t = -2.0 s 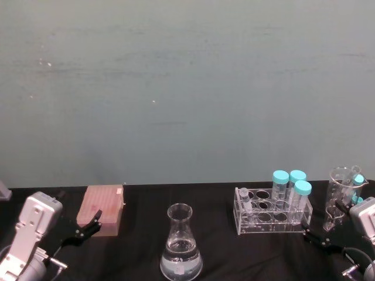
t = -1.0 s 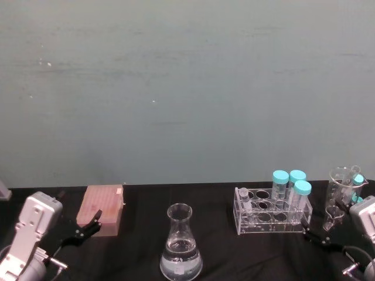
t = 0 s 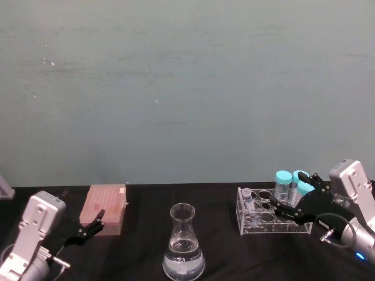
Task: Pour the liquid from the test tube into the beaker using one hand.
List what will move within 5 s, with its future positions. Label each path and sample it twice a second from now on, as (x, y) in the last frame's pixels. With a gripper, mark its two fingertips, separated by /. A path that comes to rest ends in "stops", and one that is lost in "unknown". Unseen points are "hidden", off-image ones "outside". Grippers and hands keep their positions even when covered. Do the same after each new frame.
right gripper: (271, 198)/(299, 174) (256, 201)/(283, 175) (245, 205)/(268, 178) (240, 206)/(263, 179) (237, 206)/(259, 179) (235, 207)/(256, 181) (233, 208)/(255, 181) (235, 210)/(257, 183) (235, 210)/(257, 183) (238, 205)/(254, 189) (241, 201)/(252, 195)

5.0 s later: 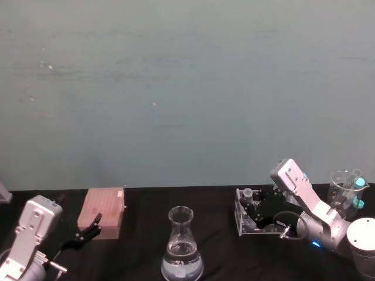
clear uncapped test tube: (250, 208) (249, 207) (249, 198) (252, 184) (248, 177) (243, 171) (236, 170) (226, 174) (216, 178) (209, 181) (203, 183)
right gripper: (241, 200)/(252, 195) (240, 199)/(251, 194) (239, 190)/(251, 186) (241, 174)/(254, 170) (235, 168)/(246, 162) (228, 163)/(237, 155) (219, 164)/(226, 154) (208, 170)/(215, 159) (198, 177)/(204, 165) (196, 186)/(197, 171) (193, 191)/(192, 176)

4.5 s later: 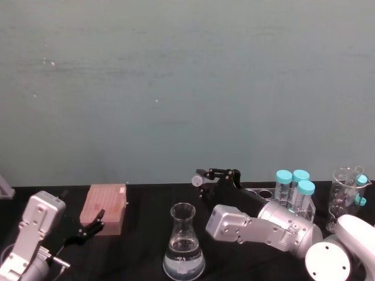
clear uncapped test tube: (209, 181) (203, 183) (200, 183) (199, 183) (199, 183) (199, 183) (198, 183) (197, 182) (196, 180) (195, 178) (194, 177)
right gripper: (196, 186)/(197, 171) (193, 191)/(192, 176) (191, 190)/(189, 179) (190, 188)/(188, 179) (190, 188)/(188, 179) (190, 188)/(188, 181) (189, 188)/(187, 181) (189, 187)/(187, 181) (186, 186)/(185, 180) (185, 184)/(183, 179) (184, 183)/(182, 178)

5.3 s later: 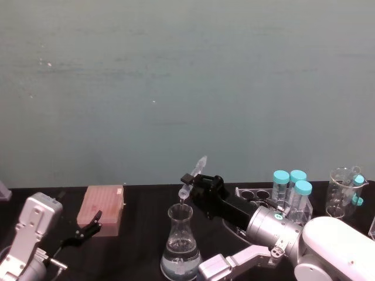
clear uncapped test tube: (193, 176) (194, 175) (206, 175) (219, 175) (231, 176) (248, 172) (251, 175) (250, 182) (250, 188) (250, 193) (250, 198)
right gripper: (183, 183)/(182, 178) (183, 181)/(182, 177) (193, 178)/(195, 172) (203, 175)/(207, 166) (213, 172)/(219, 161) (236, 165)/(247, 158) (241, 169)/(253, 165) (240, 176)/(252, 172) (239, 183)/(251, 179) (239, 187)/(251, 181) (238, 188)/(249, 180)

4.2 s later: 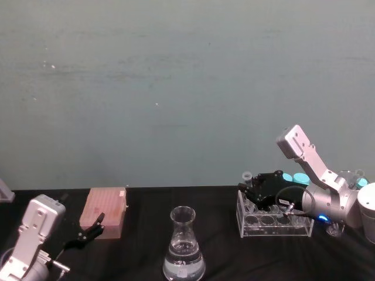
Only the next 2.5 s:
clear uncapped test tube: (250, 191) (250, 195) (250, 199) (250, 203) stops
right gripper: (239, 186)/(251, 181) (239, 187)/(250, 181) (238, 189)/(249, 180) (238, 191)/(248, 179) (236, 195)/(251, 177) (234, 198)/(253, 175)

